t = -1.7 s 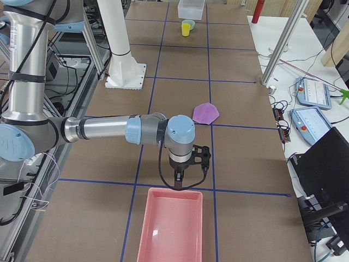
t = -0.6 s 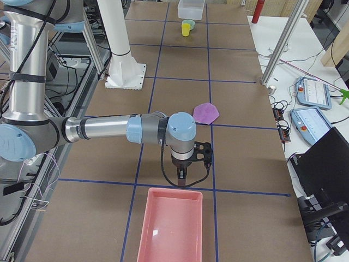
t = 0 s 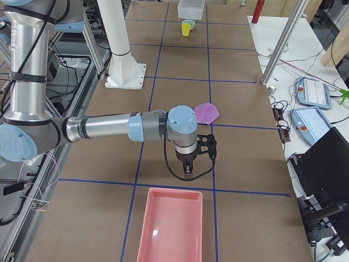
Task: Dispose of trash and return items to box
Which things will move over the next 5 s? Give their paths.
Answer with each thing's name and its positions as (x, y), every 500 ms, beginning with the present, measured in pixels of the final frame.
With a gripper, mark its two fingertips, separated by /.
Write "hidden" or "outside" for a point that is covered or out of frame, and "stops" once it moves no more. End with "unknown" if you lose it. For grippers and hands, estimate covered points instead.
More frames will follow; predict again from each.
yellow cup: (186, 29) (186, 29) (186, 29) (186, 29) (186, 30) (187, 30) (187, 30) (186, 26) (188, 16) (192, 7) (194, 2)
robot's left gripper: outside outside (196, 7)/(191, 11) (195, 15)/(192, 19) (193, 21)/(191, 25) (191, 25)/(189, 28) (188, 28)/(188, 28) (187, 25)/(187, 25) (190, 15)/(189, 15) outside outside

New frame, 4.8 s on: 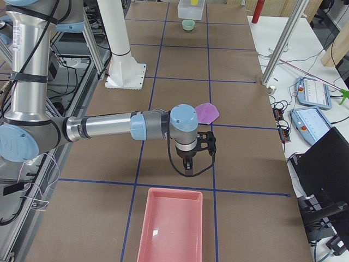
yellow cup: (194, 1) (194, 2) (193, 3) (194, 7) (194, 10) stops
robot's left gripper: outside (194, 1)/(194, 1) (195, 4)/(195, 5) (195, 7)/(195, 7) (196, 9)/(195, 9) (202, 5)/(198, 8) outside/(201, 2) (201, 13)/(197, 17) (196, 21)/(192, 25) (193, 24)/(188, 27) (190, 27)/(189, 28)

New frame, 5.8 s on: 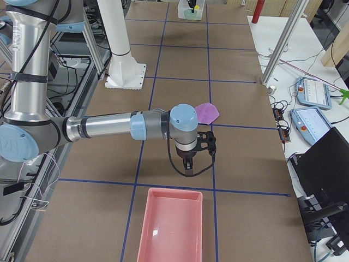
light green bowl: (190, 14) hidden hidden hidden hidden (190, 2) (190, 4) (190, 6) stops
robot's left gripper: (193, 16)/(193, 16) (194, 6)/(194, 6) outside outside outside (193, 3)/(193, 3) (193, 5)/(193, 5) (199, 0)/(196, 3) outside outside outside
robot's right gripper: (187, 155)/(189, 174) (187, 155)/(189, 174) (187, 155)/(189, 175) (187, 155)/(189, 174) (187, 155)/(190, 174) (188, 155)/(190, 174) (187, 156)/(190, 175) (187, 155)/(190, 174) (188, 155)/(190, 174) (188, 155)/(190, 174) (192, 137)/(192, 155)

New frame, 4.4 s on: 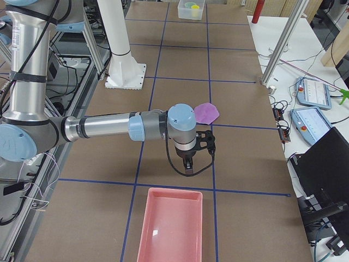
purple cloth: (206, 114) (206, 114) (206, 114) (206, 114) (206, 114) (206, 114) (210, 114) (214, 114) (218, 117) (211, 148) (204, 178)
robot's right gripper: (187, 155)/(190, 174) (191, 144)/(192, 163) (196, 115)/(194, 130) (203, 99)/(201, 111) (204, 100)/(202, 110) (207, 105)/(205, 110) (208, 104)/(207, 108) (211, 107)/(211, 107) (222, 110)/(222, 110) (228, 132)/(228, 133) (213, 170)/(213, 171)

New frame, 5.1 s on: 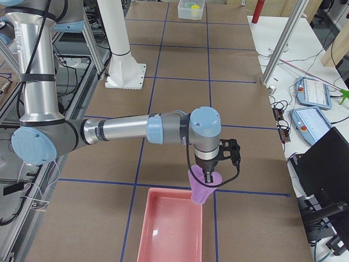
purple cloth: (203, 184) (191, 199) (179, 213) (173, 221) stops
robot's right gripper: (207, 177)/(208, 178) (174, 204)/(174, 205) (174, 217)/(174, 217) (177, 209)/(177, 214) (192, 174)/(193, 194) (202, 145)/(202, 163) (198, 147)/(197, 165) (189, 158)/(187, 176) (184, 162)/(182, 180) stops

